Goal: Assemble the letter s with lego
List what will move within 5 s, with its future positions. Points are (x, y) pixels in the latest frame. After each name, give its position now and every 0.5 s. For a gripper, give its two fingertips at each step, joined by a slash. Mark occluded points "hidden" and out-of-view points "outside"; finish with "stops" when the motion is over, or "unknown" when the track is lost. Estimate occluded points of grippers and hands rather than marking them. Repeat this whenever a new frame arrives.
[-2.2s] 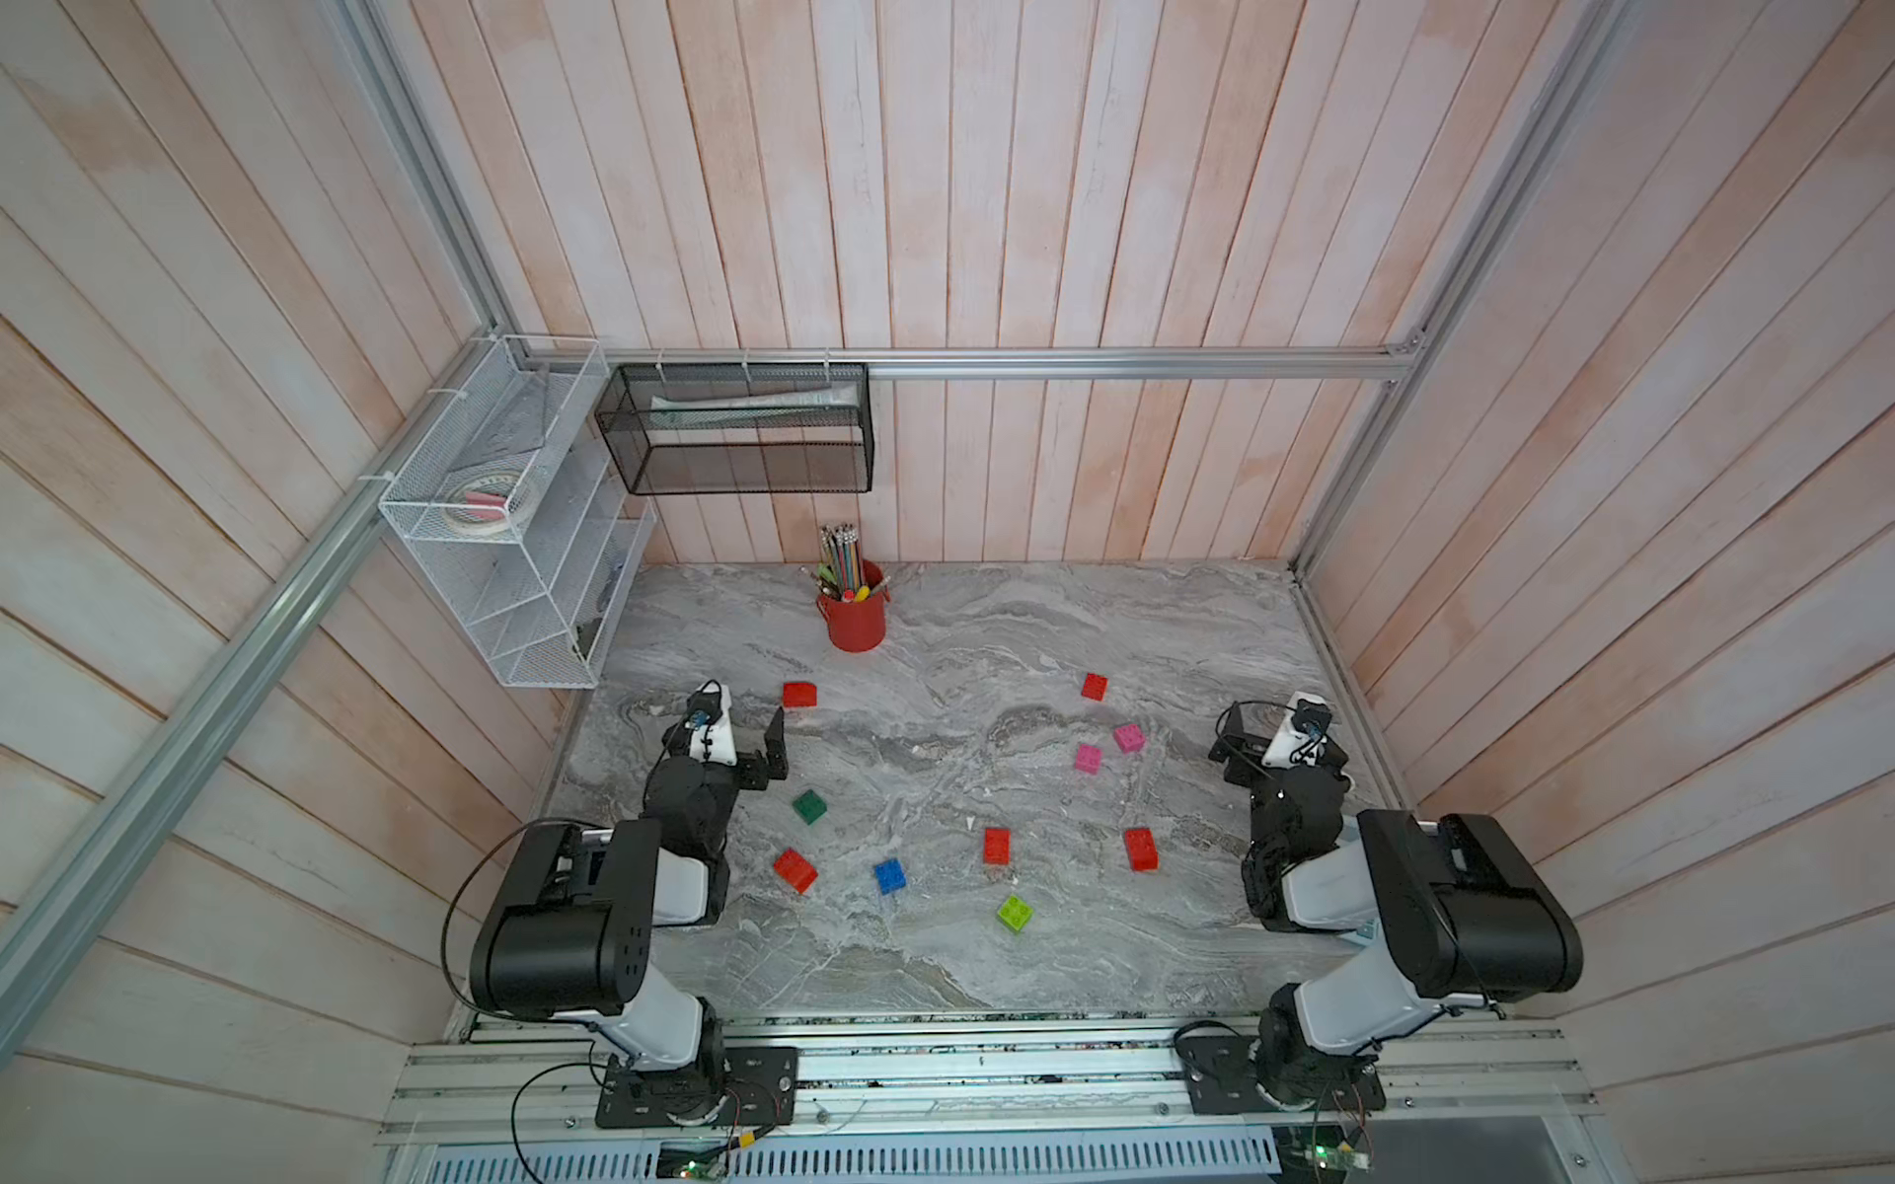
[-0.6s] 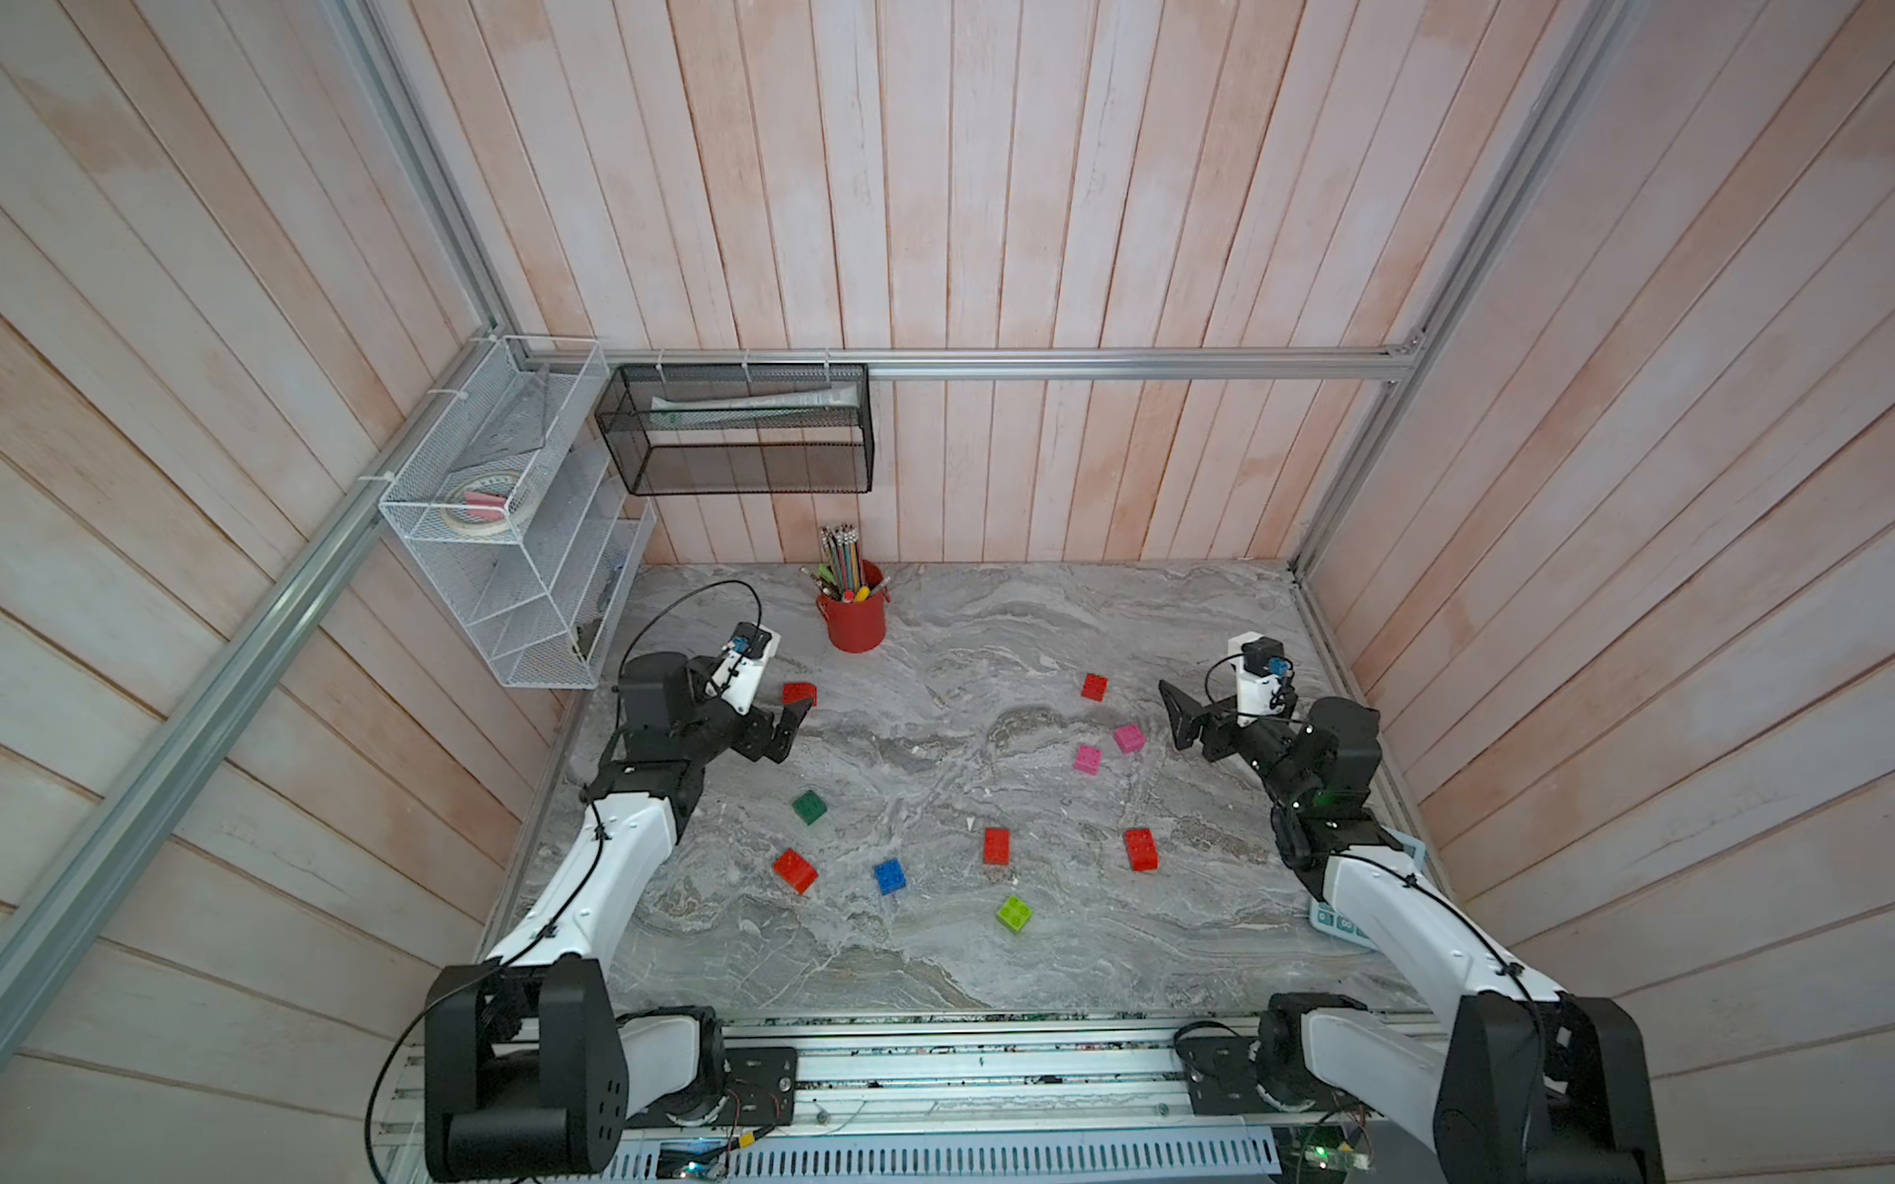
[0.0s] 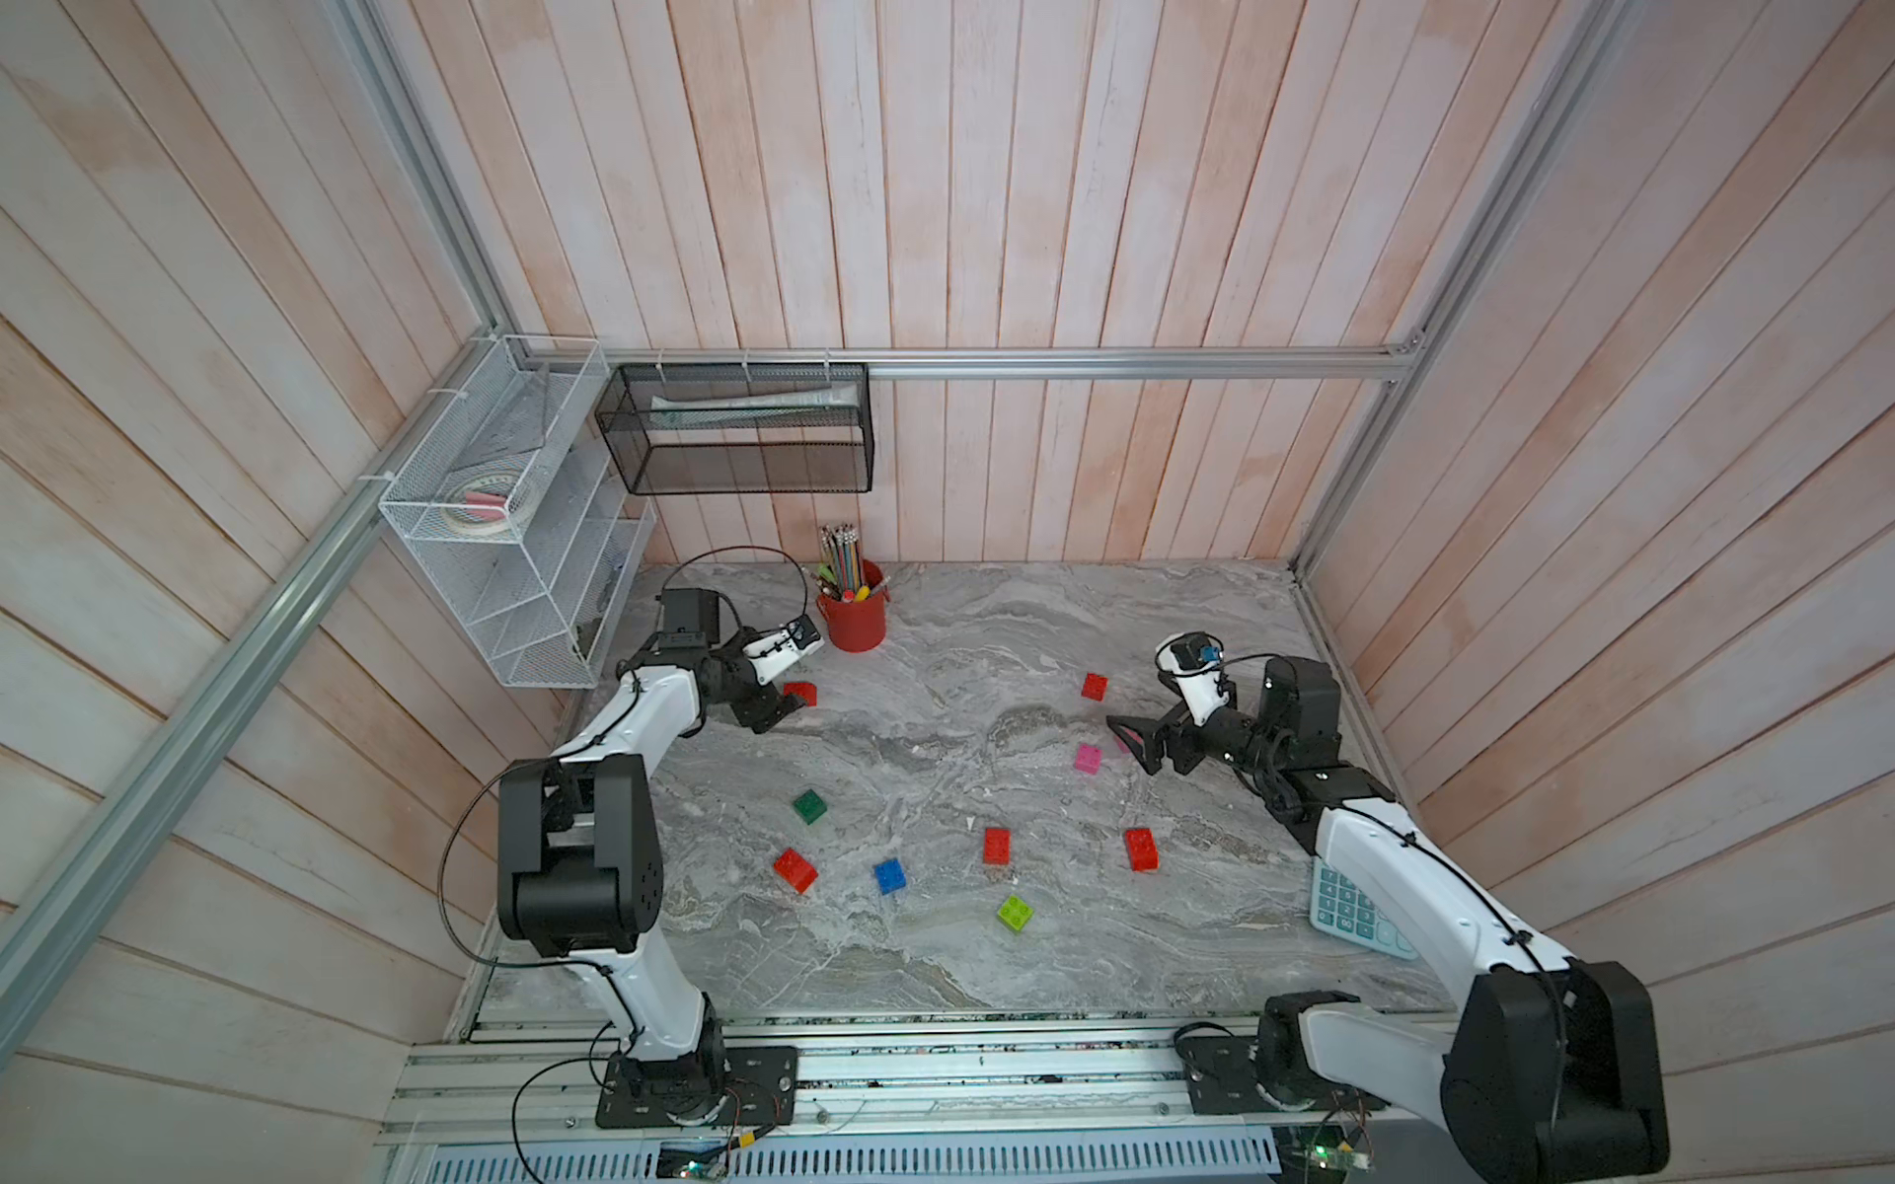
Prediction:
red lego brick: (800, 693) (800, 693) (800, 693) (800, 693) (804, 695) (832, 703) (865, 722) hidden hidden hidden hidden
robot's left gripper: (776, 657)/(803, 703) (786, 657)/(805, 697) (791, 670)/(807, 704) (797, 678)/(809, 704) (803, 686)/(810, 703) (825, 686)/(837, 699) (862, 717)/(880, 722) (877, 760)/(898, 753) (871, 775)/(887, 760) (878, 772)/(893, 750) (882, 781)/(901, 752)
robot's right gripper: (1111, 718)/(1159, 678) (1106, 728)/(1152, 688) (1105, 738)/(1149, 699) (1104, 742)/(1148, 702) (1104, 743)/(1148, 703) (1106, 734)/(1152, 698) (1104, 739)/(1153, 708) (1100, 749)/(1149, 722) stops

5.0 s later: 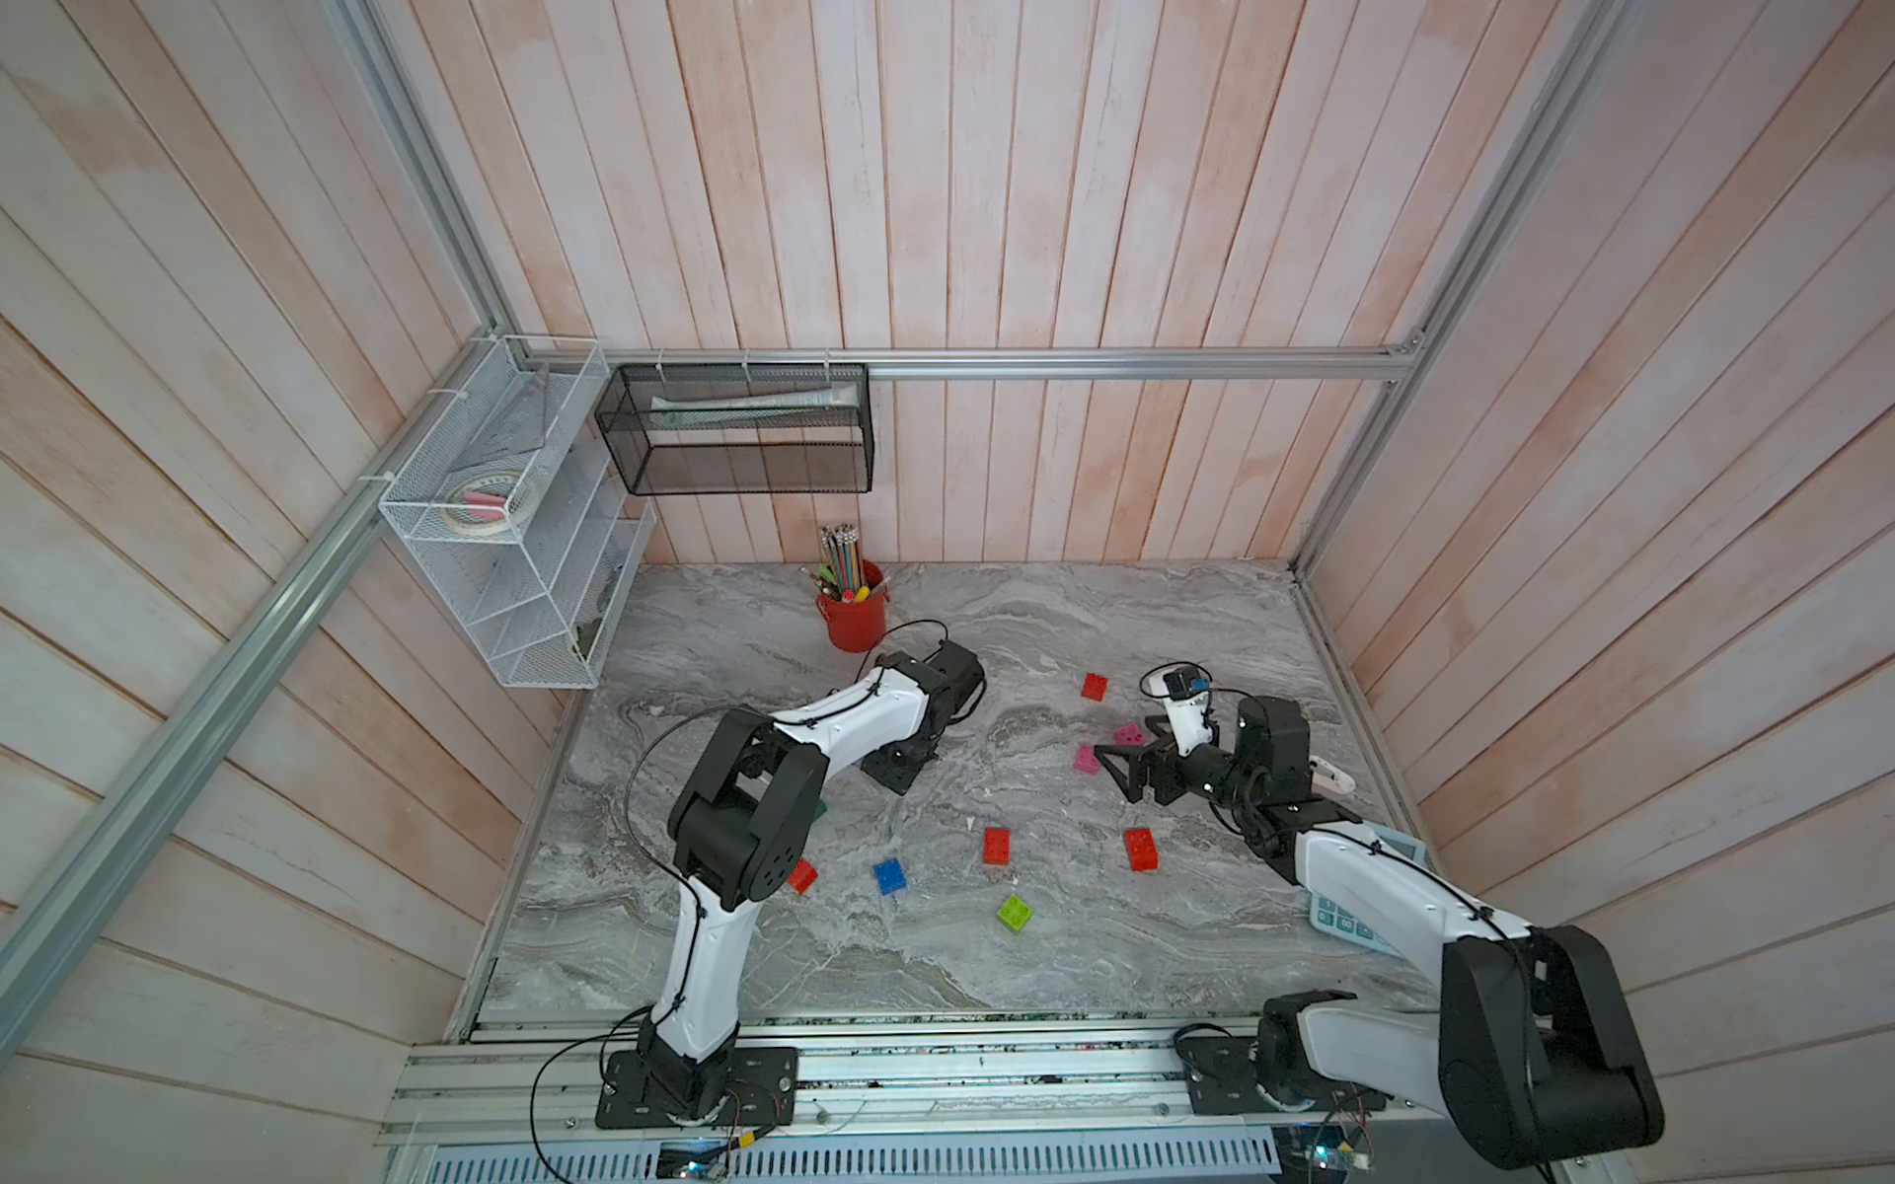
robot's left gripper: (882, 781)/(901, 752) (900, 771)/(919, 741) (896, 759)/(924, 725) (823, 754)/(879, 731) (798, 795)/(845, 773) (790, 814)/(830, 795) (794, 805)/(825, 789) (797, 810)/(819, 800) (814, 789)/(836, 780) (871, 757)/(894, 752) (896, 755)/(918, 755)
robot's right gripper: (1098, 749)/(1146, 723) (1099, 749)/(1147, 722) (1098, 751)/(1146, 724) (1064, 776)/(1107, 743) (1037, 798)/(1077, 762) (1035, 797)/(1075, 762) (1034, 796)/(1074, 761) (1034, 796)/(1074, 761) (1036, 793)/(1078, 759) (1052, 784)/(1096, 753) (1053, 782)/(1097, 753)

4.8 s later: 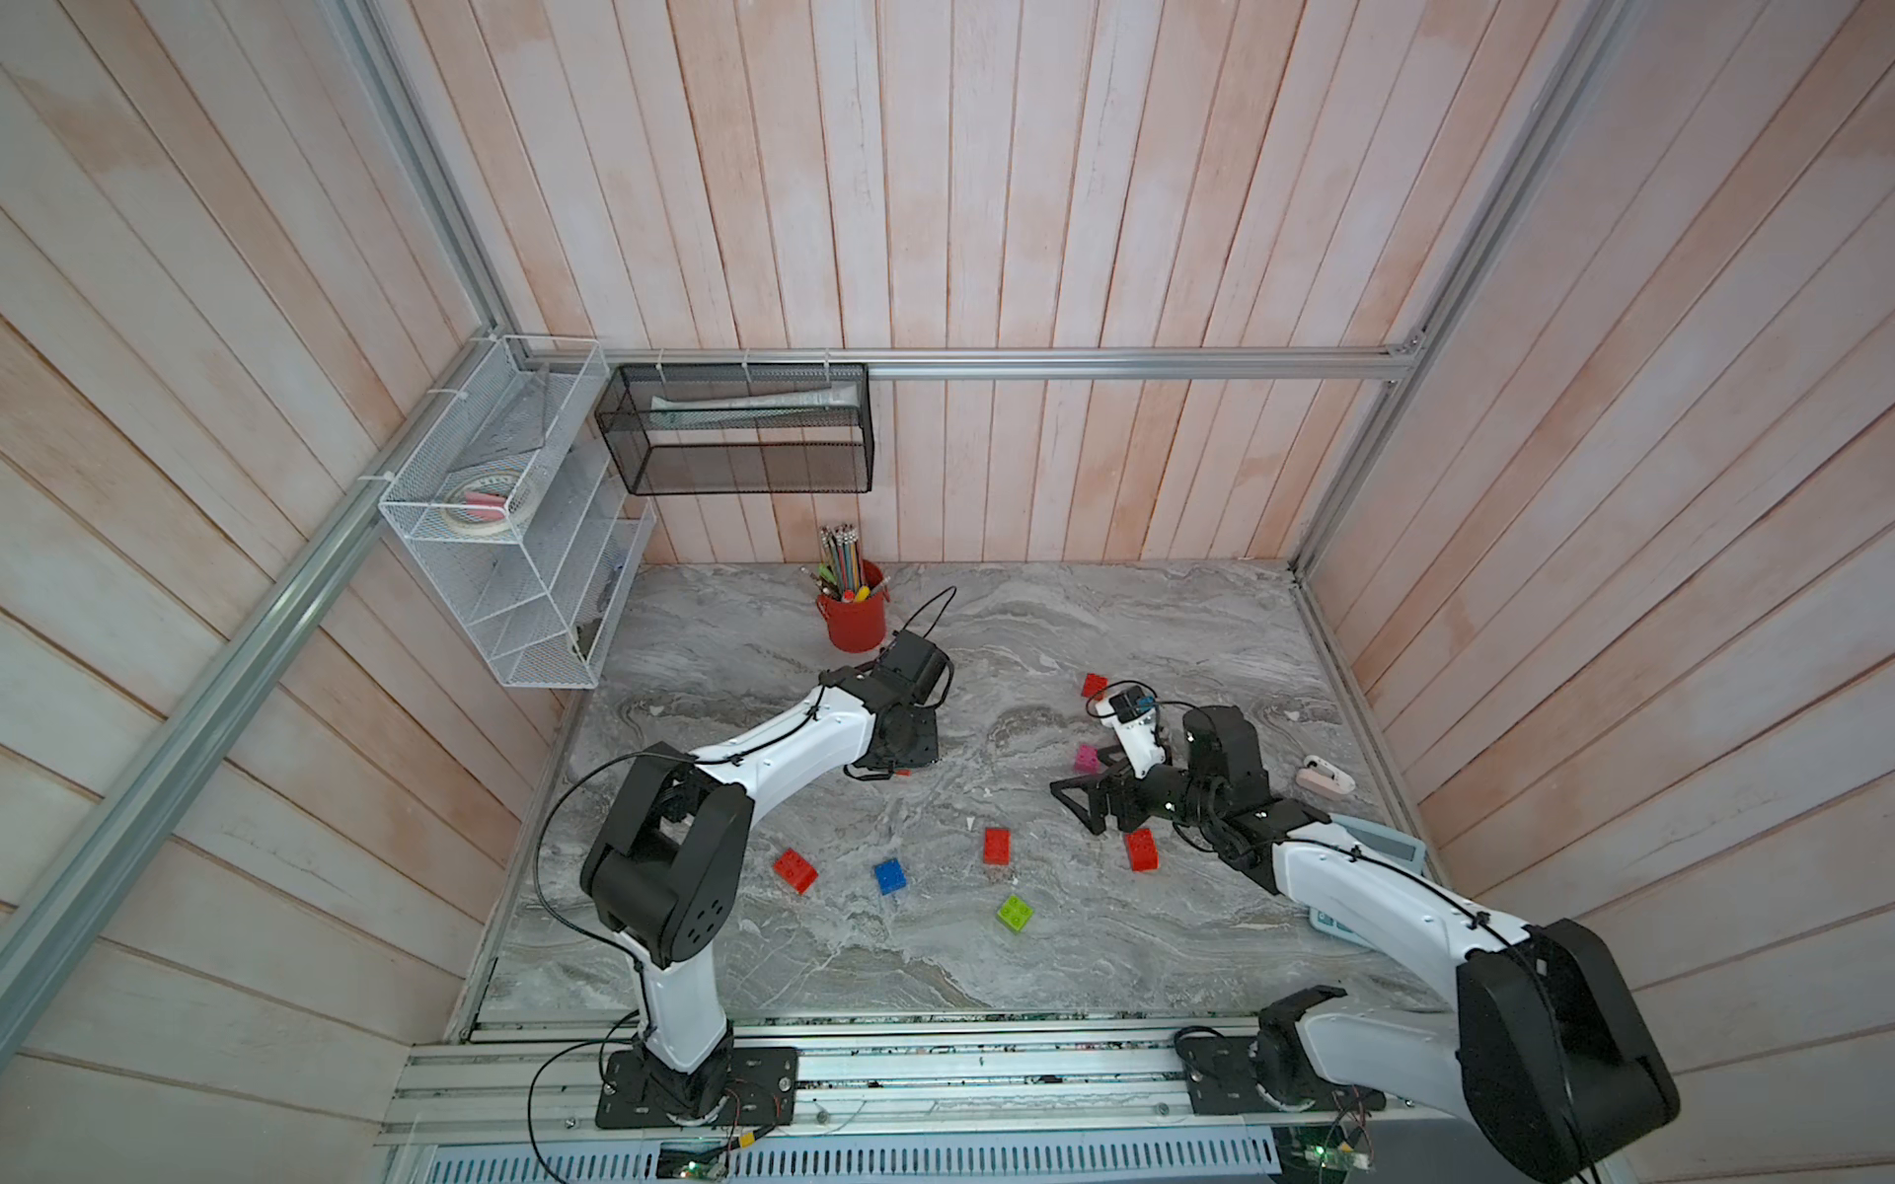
robot's left gripper: (894, 751)/(917, 749) (900, 750)/(922, 751) (902, 749)/(923, 750) (902, 748)/(924, 749) (902, 745)/(924, 746) (899, 743)/(925, 744) (901, 736)/(931, 736) (886, 745)/(929, 747) (864, 811)/(914, 808) (872, 883)/(917, 872) (869, 883)/(903, 874)

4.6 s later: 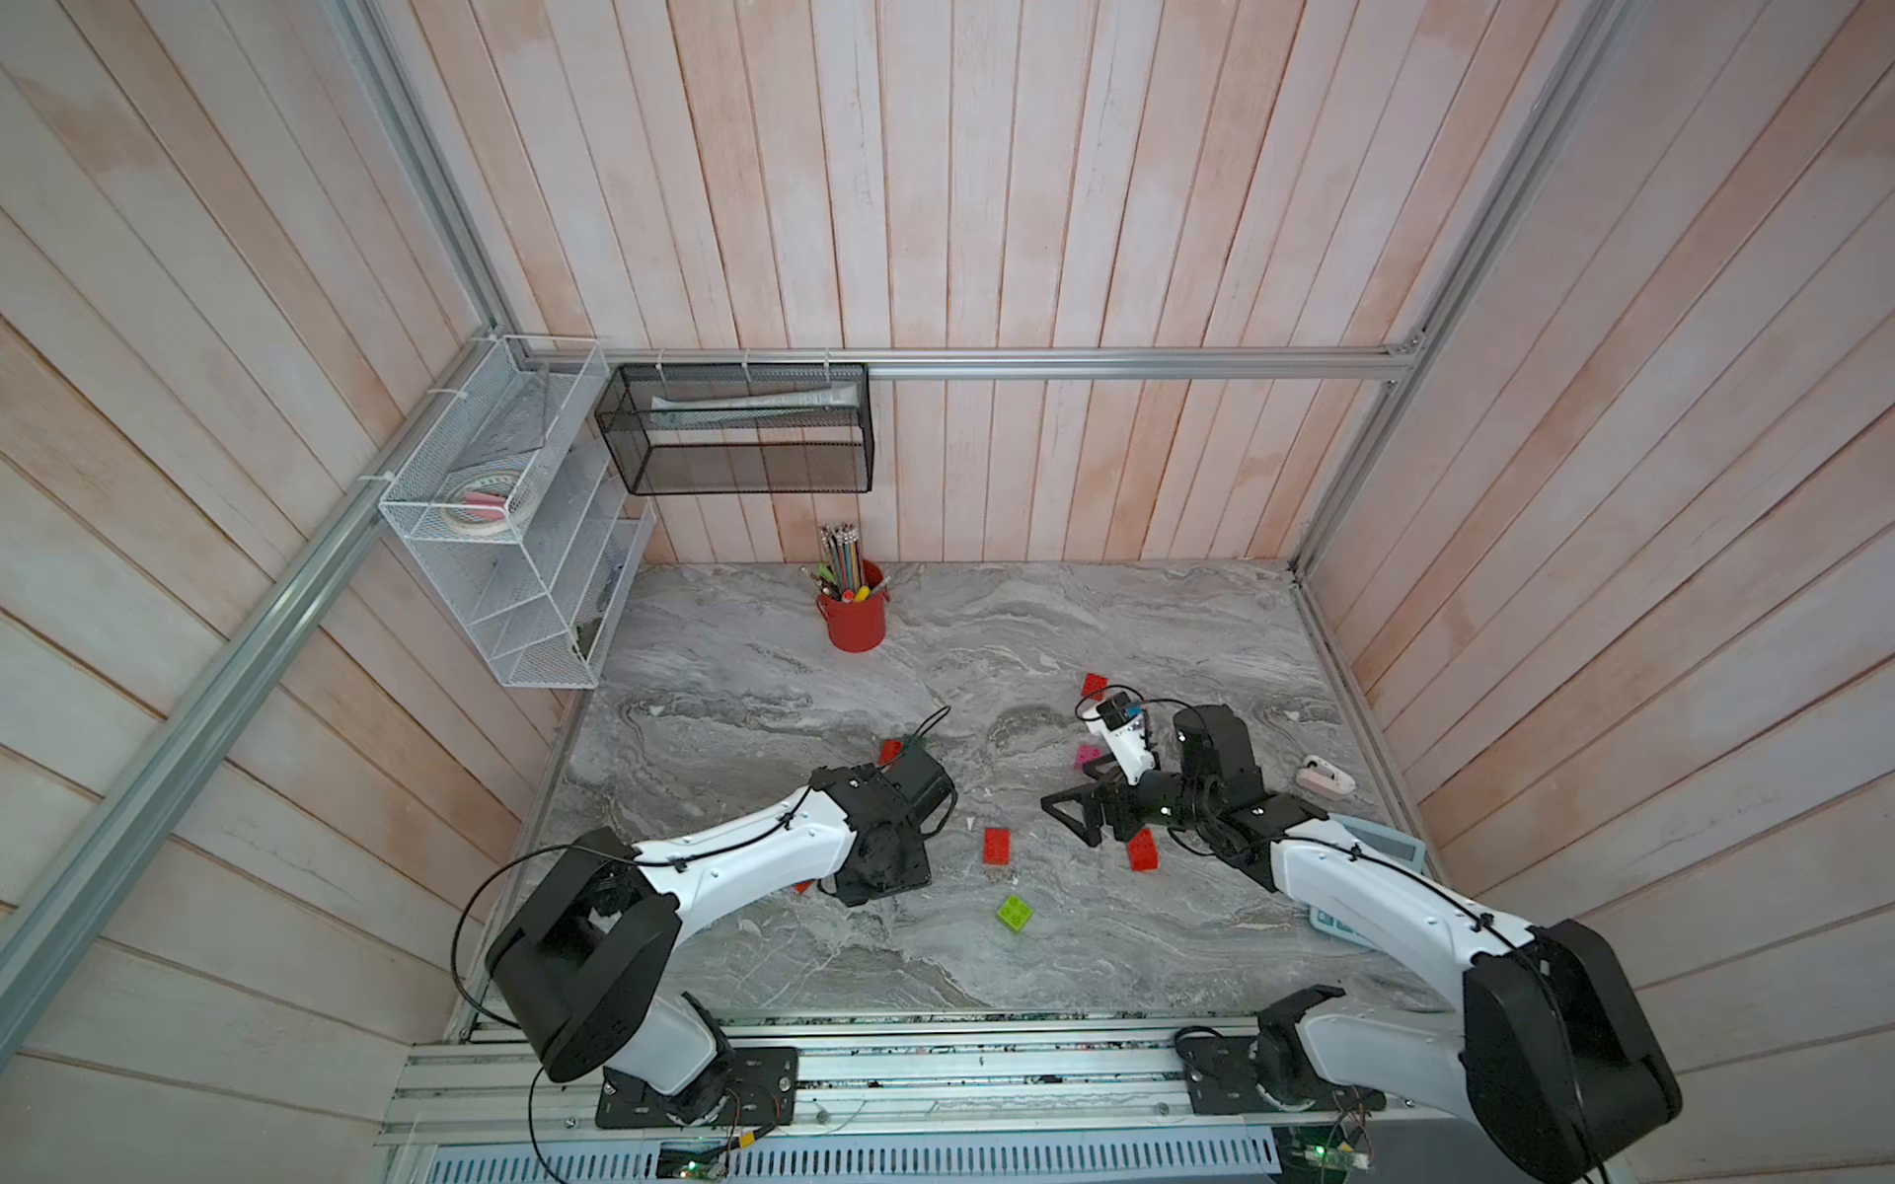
robot's left gripper: (871, 886)/(912, 875) (870, 882)/(900, 873) (871, 874)/(899, 868) (872, 871)/(896, 867) (876, 795)/(899, 793) (885, 743)/(907, 745) stops

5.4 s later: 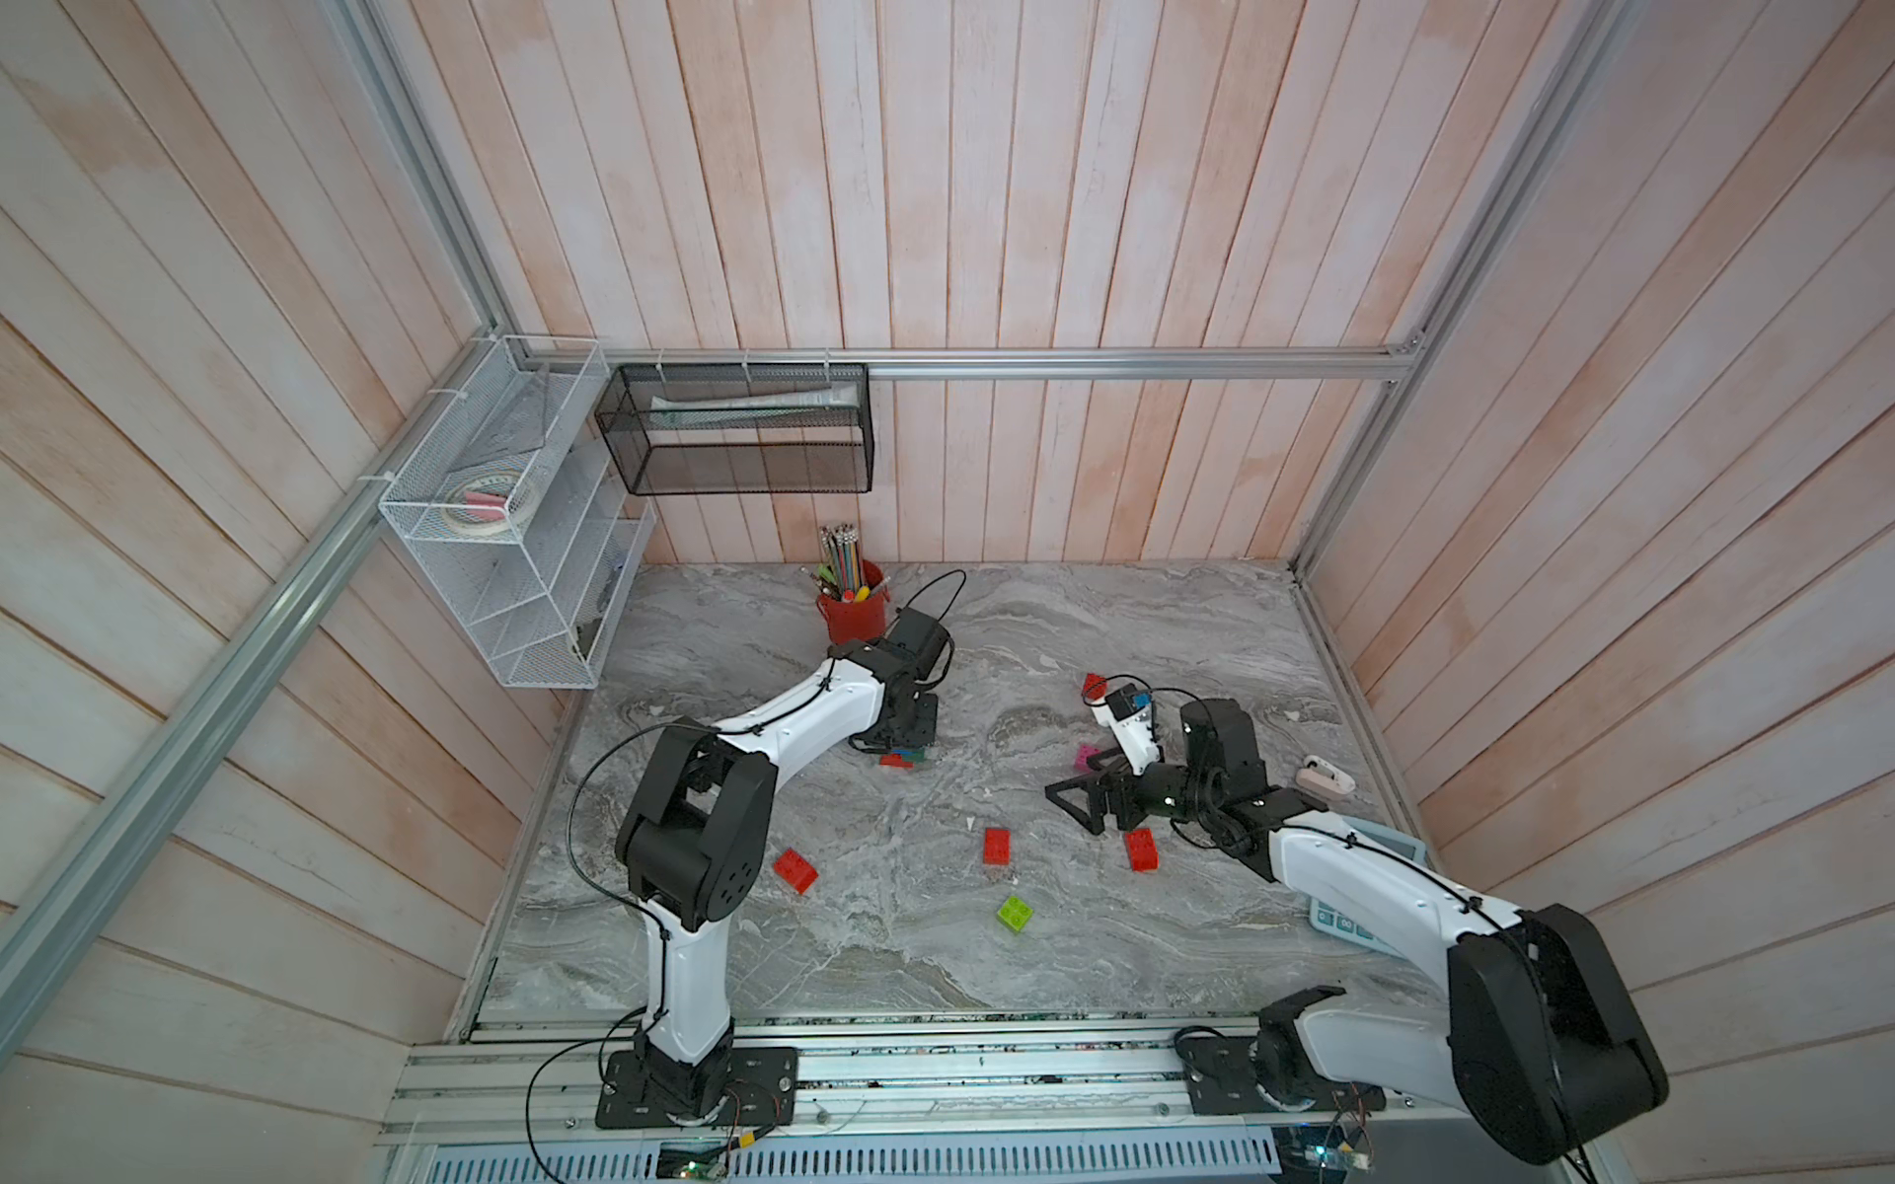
robot's left gripper: (891, 732)/(914, 734) (880, 735)/(920, 738) (846, 714)/(917, 716) (809, 764)/(883, 762) (789, 792)/(863, 784) (786, 795)/(857, 782) (792, 810)/(862, 795) (797, 808)/(866, 794) (795, 814)/(864, 800) (764, 820)/(837, 800) (760, 832)/(832, 807)
robot's right gripper: (1049, 790)/(1088, 762) (1048, 785)/(1087, 757) (1036, 791)/(1073, 758) (1017, 822)/(1049, 780) (1009, 855)/(1037, 802) (990, 911)/(1020, 858) (992, 923)/(1030, 882) (1002, 913)/(1027, 891) (982, 869)/(1002, 856) (921, 811)/(944, 807) (918, 813)/(942, 813)

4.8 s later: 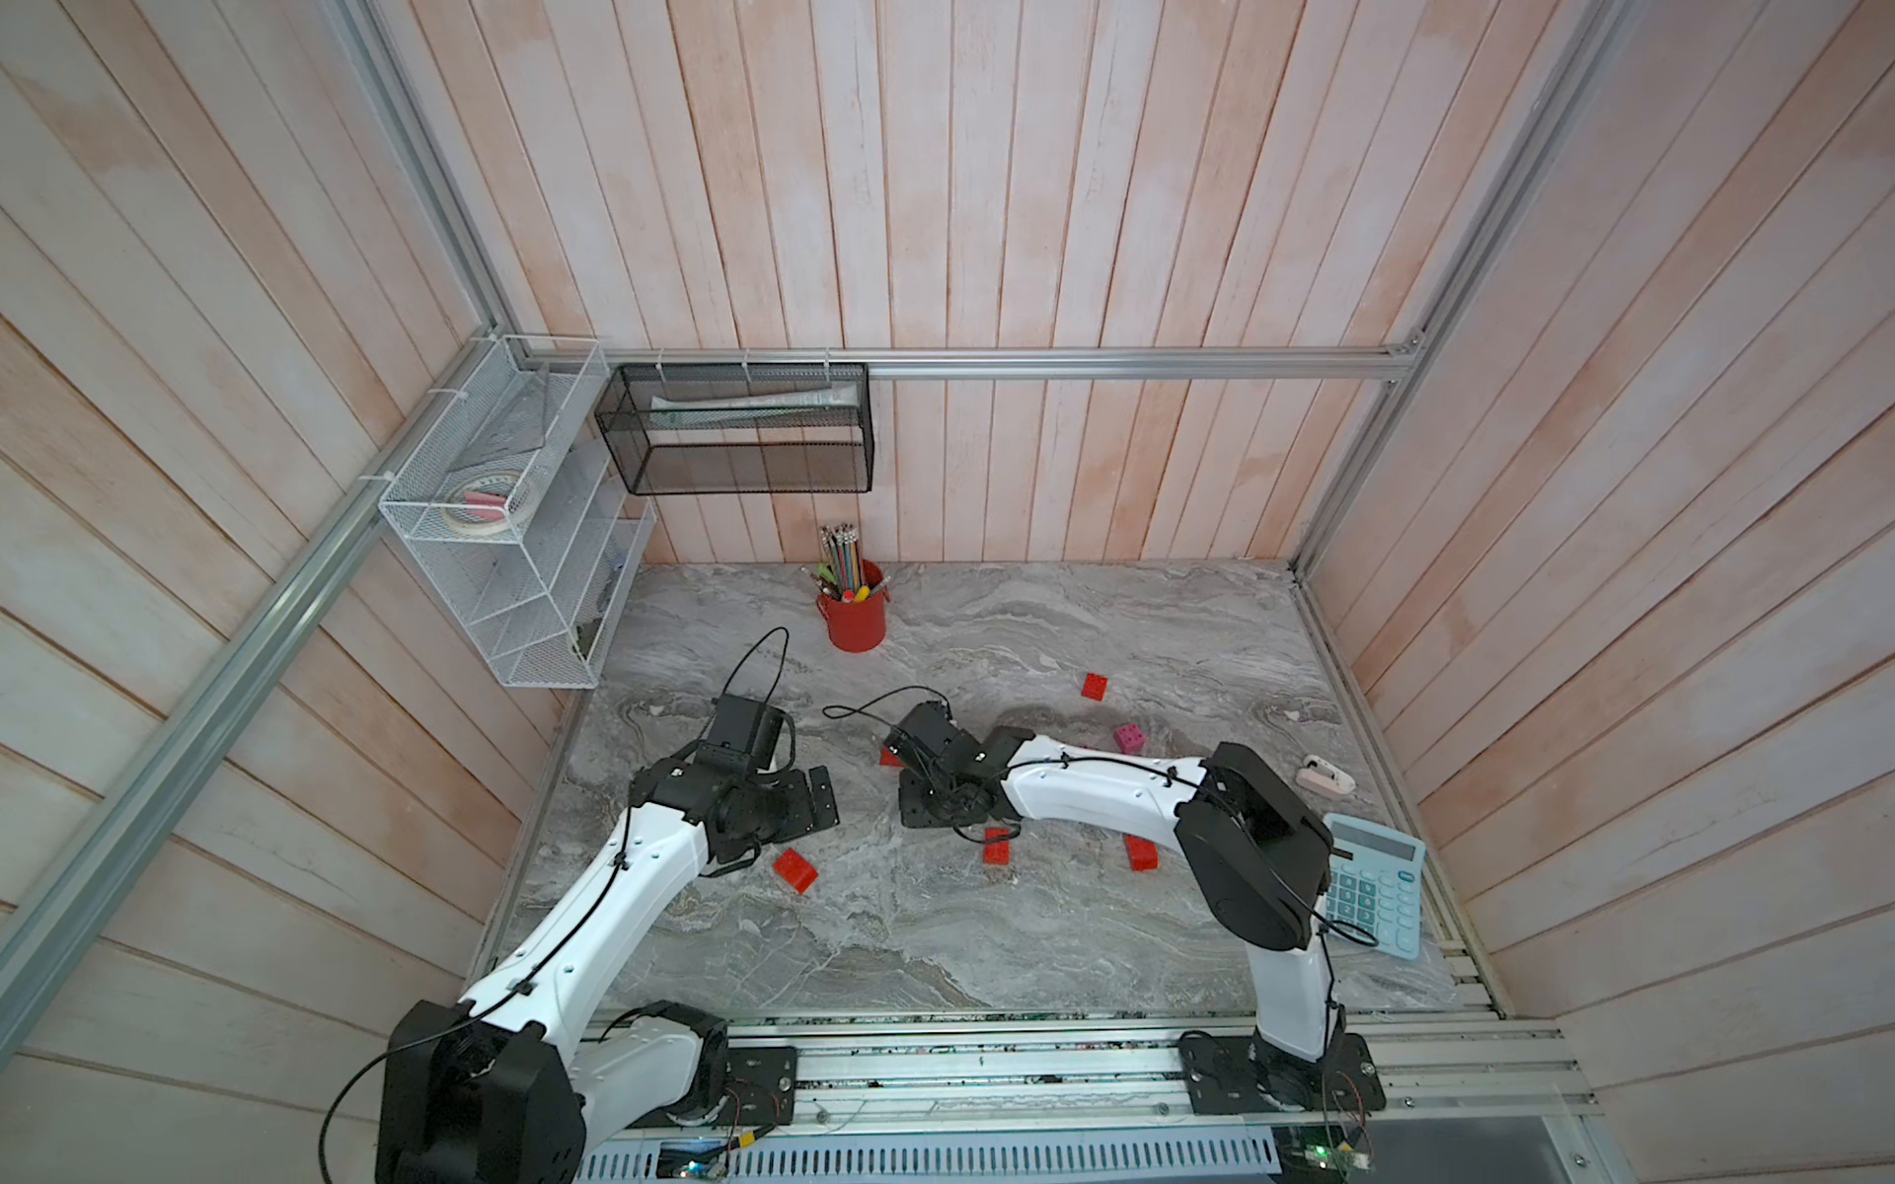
robot's right gripper: (910, 805)/(934, 804) (923, 809)/(947, 810) (922, 812)/(961, 813) (973, 780)/(1018, 776) (1029, 803)/(1056, 770) (1034, 834)/(1042, 789) (1007, 853)/(1006, 807) (982, 855)/(979, 809) (971, 853)/(968, 819) stops

